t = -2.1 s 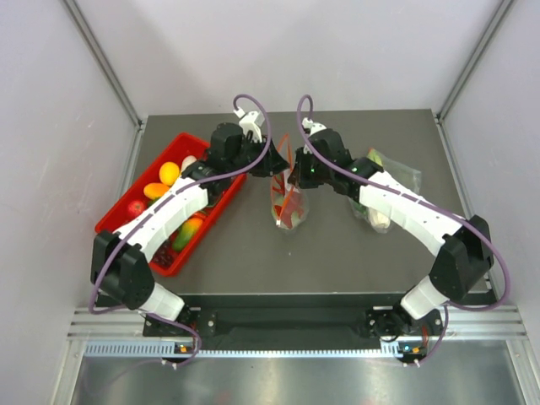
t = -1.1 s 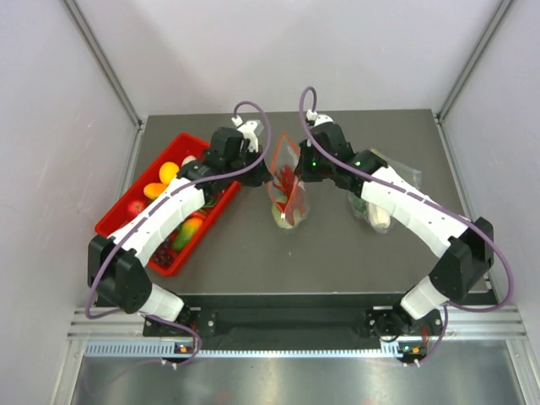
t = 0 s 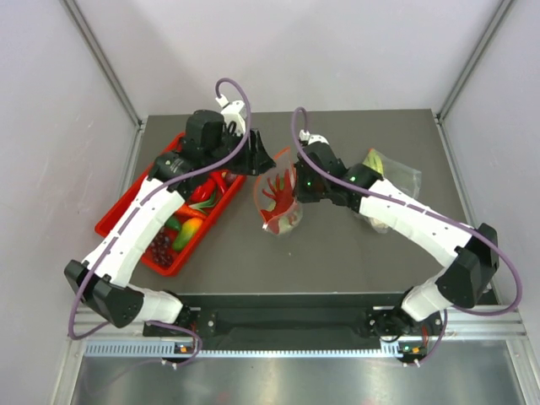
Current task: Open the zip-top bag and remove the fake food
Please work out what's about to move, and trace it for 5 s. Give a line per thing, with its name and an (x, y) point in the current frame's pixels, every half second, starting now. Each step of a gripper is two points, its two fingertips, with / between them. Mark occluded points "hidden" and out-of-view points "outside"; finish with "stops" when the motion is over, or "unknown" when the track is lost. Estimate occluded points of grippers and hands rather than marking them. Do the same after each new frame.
clear zip-top bag with orange zipper: (278, 193) (278, 194) (277, 197) (277, 200) (276, 199) (274, 195) (274, 190) (281, 188) (285, 184) (288, 178) (289, 182)
red toy lobster: (280, 198) (278, 202) (275, 206) (274, 209) (273, 207) (274, 200) (274, 191) (273, 185) (265, 180) (245, 174) (227, 178)
pale green toy cabbage: (285, 216) (285, 217) (284, 218) (285, 219) (284, 218) (281, 215) (278, 211) (280, 207) (280, 204) stops
green toy bell pepper: (279, 192) (279, 188) (280, 187) hidden hidden hidden hidden hidden (288, 181) (288, 178) (292, 177)
robot's left gripper: (262, 163)/(275, 164) (266, 192)/(277, 193) (259, 201)/(275, 201) (264, 198)/(274, 198) (274, 193)/(275, 193) (266, 179)/(268, 179) (269, 171)/(269, 170) (268, 164)/(269, 164) (257, 164)/(257, 163) (233, 157)/(233, 156) (208, 163)/(208, 163)
robot's right gripper: (294, 194)/(294, 194) (291, 196)/(291, 196) (285, 197)/(285, 197) (282, 199)/(282, 199) (282, 202)/(282, 202) (286, 206)/(286, 206) (293, 200)/(293, 200) (299, 195)/(299, 195) (308, 187)/(308, 187) (318, 181)/(318, 181) (325, 179)/(325, 179)

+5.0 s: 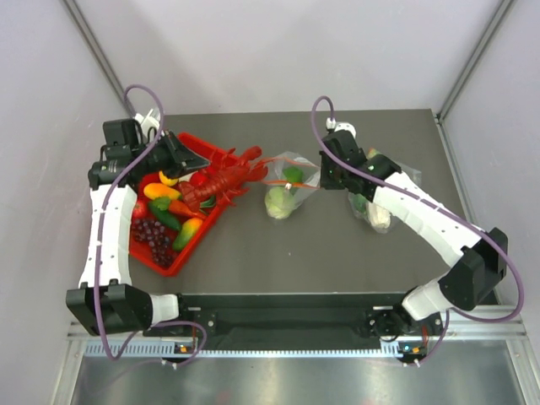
clear zip-top bag with orange zipper: (289, 182) (296, 174) (295, 171) (294, 172) (294, 172) (293, 172) (292, 172) (291, 173) (289, 175) (289, 175) (289, 180)
red toy lobster: (225, 178) (224, 152) (218, 147) (187, 161) (184, 172) (192, 178) (195, 181) stops
robot's left gripper: (207, 163)/(207, 163) (203, 137)/(203, 137) (202, 135)/(202, 135) (171, 153)/(172, 152) (165, 165)/(166, 164) (165, 191)/(167, 189) (155, 200)/(169, 184) (181, 166)/(202, 158) (265, 137)/(287, 138) (290, 152)/(306, 152) (289, 172)/(304, 172)
robot's right gripper: (325, 179)/(325, 179) (330, 178)/(330, 178) (324, 169)/(324, 169) (322, 171)/(322, 171) (320, 172)/(320, 172) (319, 173)/(319, 173) (317, 175)/(317, 175) (315, 175)/(315, 175) (310, 179)/(310, 179) stops

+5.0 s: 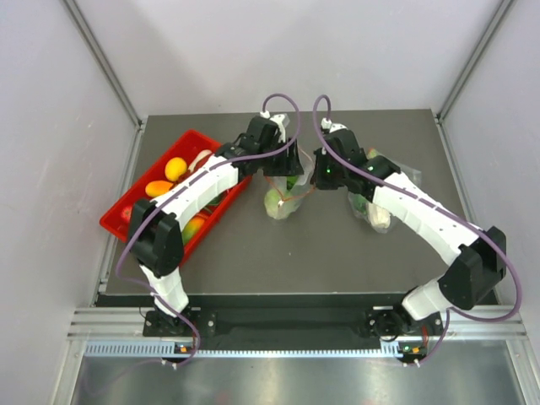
clear zip-top bag with orange zipper: (289, 181) (289, 184) (286, 186) (283, 185) (283, 185) (283, 186) (281, 189) stops
robot's left gripper: (287, 172)/(302, 172) (273, 180)/(292, 184) (252, 170)/(272, 181) (265, 169)/(287, 181) (284, 180)/(298, 186) (277, 193)/(290, 199) (263, 196)/(284, 205) (258, 202)/(281, 210) (260, 198)/(284, 207) (271, 198)/(274, 199) (268, 198)/(276, 200)
robot's right gripper: (312, 181)/(312, 181) (312, 181)/(312, 181) (311, 177)/(311, 177) (305, 177)/(305, 177) (304, 176)/(304, 176) (305, 181)/(305, 181) (305, 184)/(305, 184) (301, 184)/(301, 184) (303, 190)/(303, 190) (307, 191)/(307, 191) (304, 189)/(310, 189)

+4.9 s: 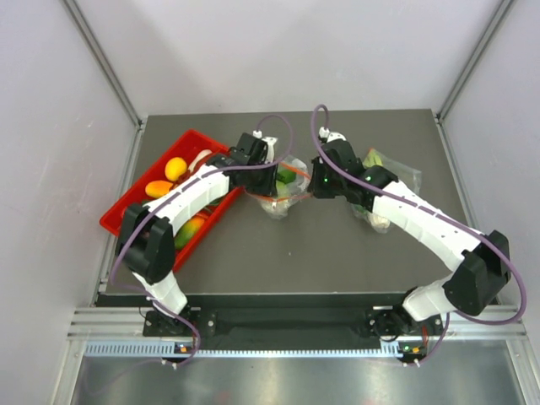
clear zip-top bag with orange zipper: (279, 186) (276, 198) (278, 203) (280, 205) (283, 208) (283, 208) (282, 210) (279, 213) (277, 210) (280, 213) (282, 213)
pale green toy cabbage: (275, 196) (279, 211) (281, 212) (282, 209) (283, 208) (282, 209) (283, 208) (284, 203) (277, 196) (285, 189) (262, 169)
green toy bell pepper: (285, 175) (283, 185) (285, 191) (285, 193) (285, 194) hidden hidden hidden hidden (278, 205) (278, 205)
robot's left gripper: (267, 194)/(275, 195) (267, 201)/(275, 203) (268, 201)/(281, 203) (277, 196)/(290, 199) (273, 200)/(288, 205) (269, 203)/(281, 207) (281, 209)/(281, 209) (278, 197)/(278, 197) (270, 187)/(270, 187) (279, 178)/(279, 178) (258, 163)/(258, 163)
robot's right gripper: (309, 189)/(310, 189) (288, 193)/(310, 195) (295, 212)/(295, 212) (300, 218)/(300, 218) (300, 220)/(300, 220) (300, 220)/(300, 220) (301, 219)/(301, 219) (300, 217)/(300, 217) stops

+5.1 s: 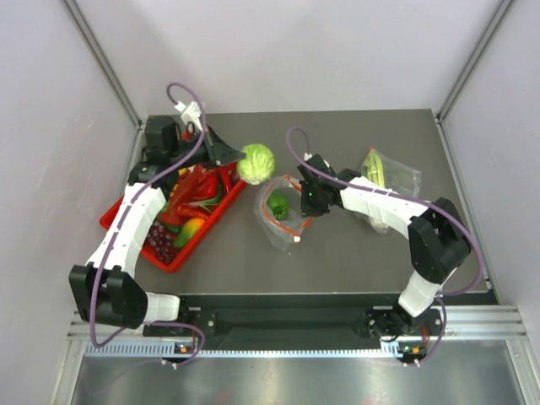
pale green toy cabbage: (256, 164) (211, 158) (186, 145) (190, 149) (191, 151) hidden (192, 151) stops
robot's left gripper: (244, 155)/(244, 155) (192, 146)/(192, 146) (177, 139)/(177, 139) (173, 141)/(181, 137) (175, 159)/(190, 152) (209, 131)/(227, 129) (275, 167)/(288, 171) (282, 195)/(295, 198) (272, 202)/(289, 206) (270, 201)/(290, 206) (273, 205)/(291, 211)

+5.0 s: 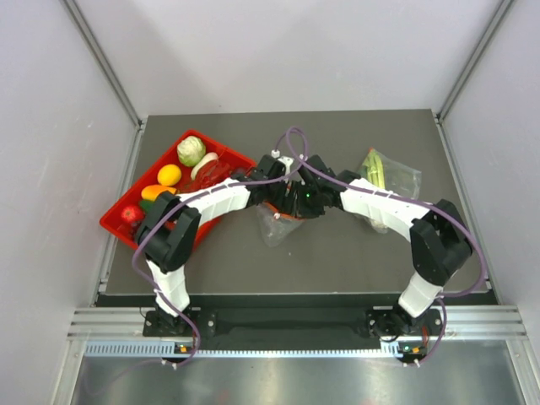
clear zip-top bag with orange zipper: (279, 212) (279, 213) (283, 216) (278, 209) (271, 204) (285, 208) stops
green toy bell pepper: (287, 204) (289, 204) (290, 208) (288, 198) (284, 193) (278, 189) (289, 209) (288, 210) (287, 211) (286, 209) (288, 204)
robot's left gripper: (273, 205)/(291, 211) (276, 208)/(285, 211) (275, 220)/(283, 224) (273, 207)/(280, 210) (269, 192)/(273, 192) (256, 184)/(259, 184) (246, 172)/(247, 171) (293, 199)/(300, 201) (286, 207)/(296, 209) (278, 199)/(293, 203) (278, 199)/(297, 206)
robot's right gripper: (296, 218)/(296, 218) (297, 216)/(297, 216) (307, 207)/(307, 207) (304, 206)/(304, 206) (299, 203)/(299, 203) (309, 207)/(309, 207) (310, 208)/(310, 208) (309, 210)/(309, 210) stops

